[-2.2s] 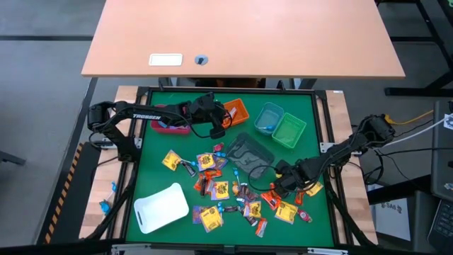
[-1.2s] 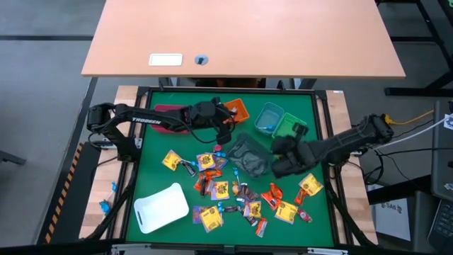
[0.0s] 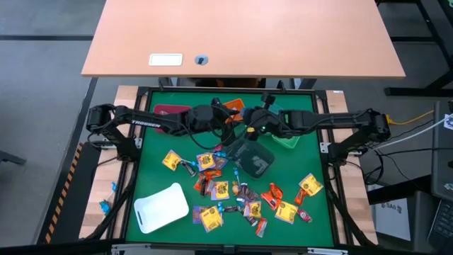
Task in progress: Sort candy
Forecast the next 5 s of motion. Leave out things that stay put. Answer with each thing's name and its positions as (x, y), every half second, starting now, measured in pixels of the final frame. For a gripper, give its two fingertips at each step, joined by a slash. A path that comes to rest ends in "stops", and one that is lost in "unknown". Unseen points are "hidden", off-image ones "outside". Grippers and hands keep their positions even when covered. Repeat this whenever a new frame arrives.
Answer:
blue and pink wrapped candy: (243, 113) (239, 115) (237, 115) hidden hidden hidden hidden hidden (180, 118) stops
robot's left gripper: (240, 113)/(243, 120) (240, 112)/(242, 118) (240, 114)/(240, 115) (212, 107)/(212, 107) (180, 105)/(180, 106) (177, 103)/(179, 106) (187, 126)/(188, 130) (184, 152)/(184, 156) (184, 160)/(183, 164) stops
robot's right gripper: (247, 110)/(247, 110) (240, 115)/(240, 115) (240, 116)/(241, 113) (244, 120)/(247, 112) stops

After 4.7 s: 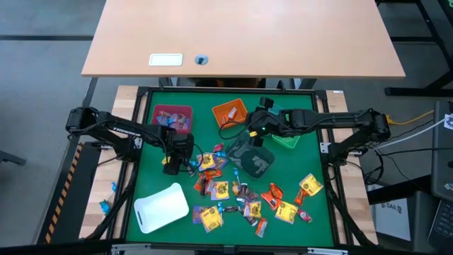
blue lollipop: (190, 163) (191, 163) (191, 162) (192, 160) (193, 158) (201, 149) (209, 141) (223, 103) (241, 101) (259, 109) (275, 116)
yellow and purple candy packet: (206, 161) (206, 161) (207, 161) (207, 159) (208, 158) (216, 156) (204, 158) stops
robot's left gripper: (184, 159)/(183, 163) (184, 160)/(183, 162) (184, 157)/(183, 160) (184, 157)/(183, 159) (184, 157)/(184, 157) (192, 150)/(192, 150) (192, 144)/(192, 144) (217, 107)/(217, 107) (232, 99)/(232, 99) (253, 120)/(253, 120) (268, 122)/(268, 122)
robot's right gripper: (247, 122)/(249, 114) (247, 122)/(249, 114) (247, 122)/(249, 114) (247, 122)/(249, 114) (251, 122)/(253, 114) (274, 116)/(277, 108) (282, 114)/(286, 106) (286, 106)/(289, 98) (286, 98)/(289, 91) (278, 101)/(280, 94) (277, 98)/(279, 92)

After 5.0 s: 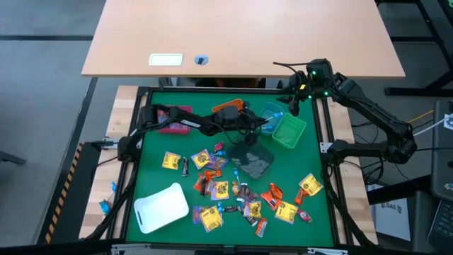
purple candy packet: (216, 162) (216, 162) (216, 162) (216, 162) (216, 162) (216, 162) (216, 162) (216, 162) (216, 163) (218, 165) (209, 146)
robot's left gripper: (268, 122)/(268, 122) (266, 116)/(266, 116) (266, 116)/(267, 119) (259, 108)/(261, 112) (216, 125)/(217, 129) (205, 144)/(206, 148) (216, 153)/(216, 160) (215, 163)/(214, 170) (214, 166)/(214, 166) (214, 169)/(214, 169) (207, 153)/(207, 153)
robot's right gripper: (277, 98)/(279, 92) (277, 99)/(279, 92) (277, 99)/(279, 92) (276, 109)/(277, 103) (273, 130)/(272, 122) stops

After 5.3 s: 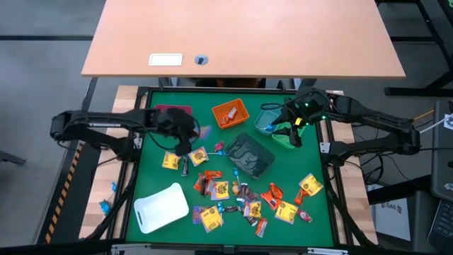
purple candy packet: (202, 132) (185, 122) hidden hidden hidden hidden (178, 120) stops
blue lollipop: (218, 153) (218, 153) (218, 153) (218, 153) (218, 153) (218, 153) (218, 153) (218, 153) (219, 154) (221, 156) (231, 135)
robot's left gripper: (198, 135)/(198, 135) (172, 123)/(172, 123) (169, 118)/(169, 119) (178, 116)/(180, 120) (204, 129)/(205, 133) (213, 149)/(214, 153) (212, 152)/(213, 156) (212, 154)/(212, 156) (213, 157)/(213, 157) (213, 159)/(213, 159) (224, 137)/(224, 137)
robot's right gripper: (272, 133)/(272, 125) (273, 133)/(272, 125) (273, 133)/(272, 125) (272, 133)/(272, 125) (272, 133)/(272, 125) (272, 133)/(272, 125) (272, 133)/(272, 125) (273, 133)/(272, 125) (273, 133)/(272, 125) (273, 121)/(274, 112) (277, 105)/(280, 97)

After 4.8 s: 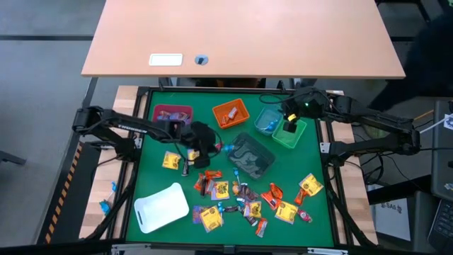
blue lollipop: (226, 148) (238, 116) (257, 109) (280, 111) (276, 117) (272, 122) (270, 124) stops
robot's left gripper: (219, 150)/(219, 150) (233, 120)/(233, 120) (255, 115)/(255, 115) (275, 118)/(275, 118) (270, 118)/(271, 120) (274, 117)/(275, 121) (261, 121)/(261, 126) (243, 154)/(242, 159) (233, 168)/(233, 174) (221, 165)/(220, 171) (200, 162)/(200, 168)
robot's right gripper: (278, 109)/(280, 100) (274, 109)/(277, 100) (271, 112)/(273, 104) (276, 113)/(278, 104) (281, 120)/(282, 112) (287, 138)/(288, 131) (289, 170)/(291, 162) (286, 188)/(286, 180) (277, 188)/(279, 180) (275, 189)/(279, 182) (270, 189)/(275, 183)

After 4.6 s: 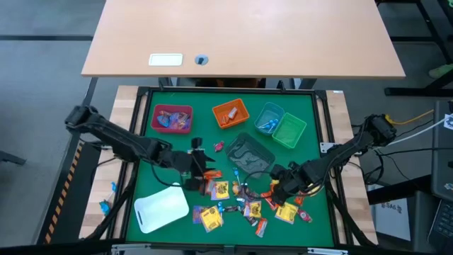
orange wrapped candy: (276, 191) hidden hidden hidden hidden hidden hidden hidden (225, 116) stops
robot's left gripper: (214, 162)/(214, 168) (200, 163)/(199, 168) (200, 162)/(200, 167) (200, 160)/(200, 165) (200, 159)/(200, 165) (200, 159)/(200, 165) (200, 158)/(200, 163) (199, 148)/(201, 153) (200, 144)/(201, 149) (200, 143)/(201, 148) (201, 140)/(203, 144)
robot's right gripper: (274, 189)/(278, 183) (270, 189)/(275, 183) (272, 191)/(275, 187) (272, 191)/(274, 189) (266, 188)/(266, 185) (244, 150)/(244, 147) (233, 115)/(233, 112) (228, 105)/(229, 103) (228, 108)/(229, 105) (229, 110)/(232, 103) (248, 106)/(250, 98)

